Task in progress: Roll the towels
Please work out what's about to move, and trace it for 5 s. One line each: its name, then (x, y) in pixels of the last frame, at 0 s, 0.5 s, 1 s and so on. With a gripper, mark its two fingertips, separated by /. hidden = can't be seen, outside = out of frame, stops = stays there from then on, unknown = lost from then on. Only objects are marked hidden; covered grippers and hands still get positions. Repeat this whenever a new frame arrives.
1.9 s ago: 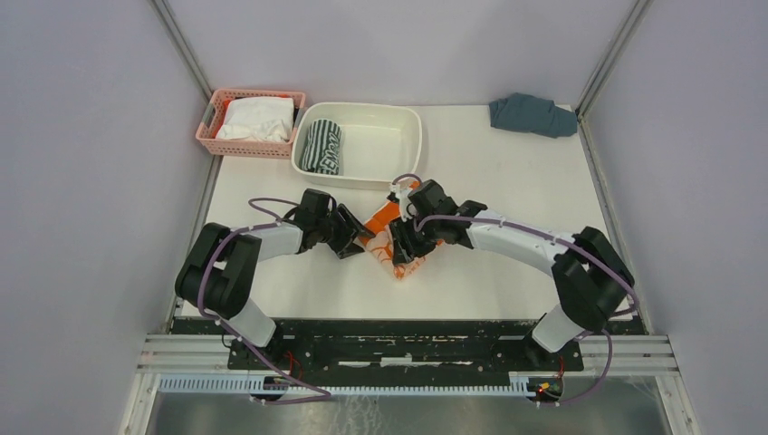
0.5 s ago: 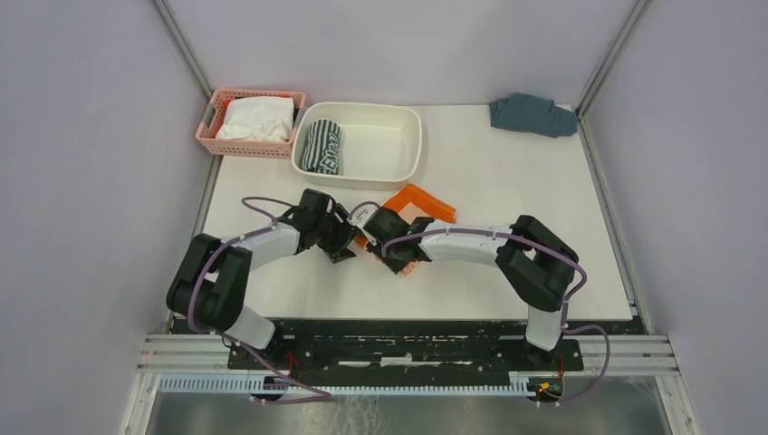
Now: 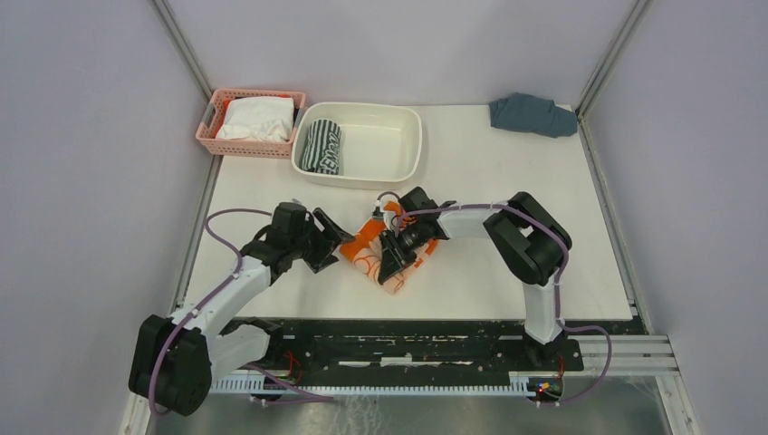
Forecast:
orange towel: (389, 246) (394, 244) (394, 243) (394, 241) (397, 233) (395, 227) (388, 224) (372, 247) stops
robot's left gripper: (337, 257)/(353, 239) (345, 264)/(361, 247) (356, 256)/(368, 245) (357, 255)/(369, 243) (356, 255)/(368, 243) (355, 253)/(368, 242) (353, 247)/(368, 233) (327, 244)/(347, 227) (328, 266)/(347, 248) (334, 265)/(349, 249) (334, 265)/(348, 250)
robot's right gripper: (380, 281)/(382, 280) (386, 276)/(388, 278) (389, 274)/(392, 274) (390, 270)/(402, 257) (387, 280)/(397, 263) (393, 266)/(404, 250) (398, 249)/(398, 249) (376, 272)/(376, 272) (370, 273)/(370, 273) (373, 273)/(375, 273) (373, 273)/(384, 257)

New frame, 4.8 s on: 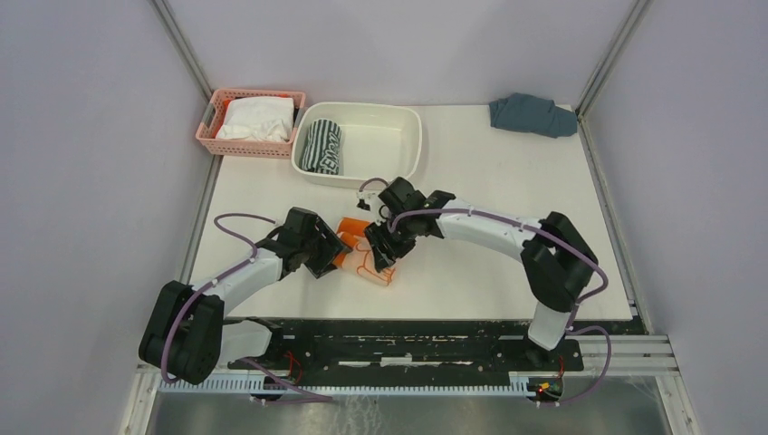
orange towel: (367, 251) (370, 252) (374, 253) (373, 255) (366, 261) (366, 258) (364, 253) (361, 252) (356, 252) (353, 249) (353, 244)
robot's left gripper: (334, 265)/(349, 250) (335, 265)/(349, 250) (345, 254)/(360, 240) (337, 247)/(355, 230) (338, 263)/(353, 244) (344, 259)/(354, 245) (339, 253)/(352, 239) (339, 251)/(356, 235) (337, 252)/(353, 233) (343, 259)/(356, 238) (352, 256)/(364, 238)
robot's right gripper: (377, 269)/(387, 259) (372, 280)/(382, 260) (377, 274)/(381, 264) (377, 277)/(381, 272) (375, 285)/(377, 285) (380, 277)/(391, 271) (372, 279)/(388, 252) (379, 283)/(388, 269) (369, 282)/(377, 276) (361, 280)/(368, 276) (356, 278)/(363, 276)

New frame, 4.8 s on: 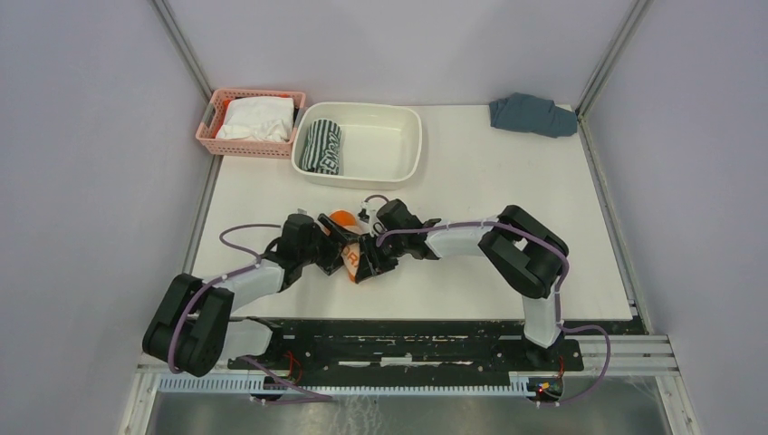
orange towel: (352, 245) (356, 243) (356, 201) (362, 143) (354, 145) (344, 151) stops
robot's left gripper: (350, 258)/(362, 238) (358, 249)/(365, 239) (352, 221)/(361, 213) (362, 137)/(371, 131) (351, 161)/(361, 157) (332, 161)/(344, 158) (328, 162)/(348, 157) (329, 162)/(352, 156) (326, 155)/(350, 149) (316, 143)/(342, 135) (266, 183)/(300, 173)
robot's right gripper: (357, 279)/(364, 277) (355, 276)/(365, 273) (389, 262)/(411, 250) (422, 255)/(449, 242) (433, 252)/(461, 240) (438, 253)/(467, 242) (438, 255)/(467, 243) (438, 255)/(466, 243) (439, 255)/(468, 243) (456, 228)/(488, 218) (506, 204)/(547, 200)

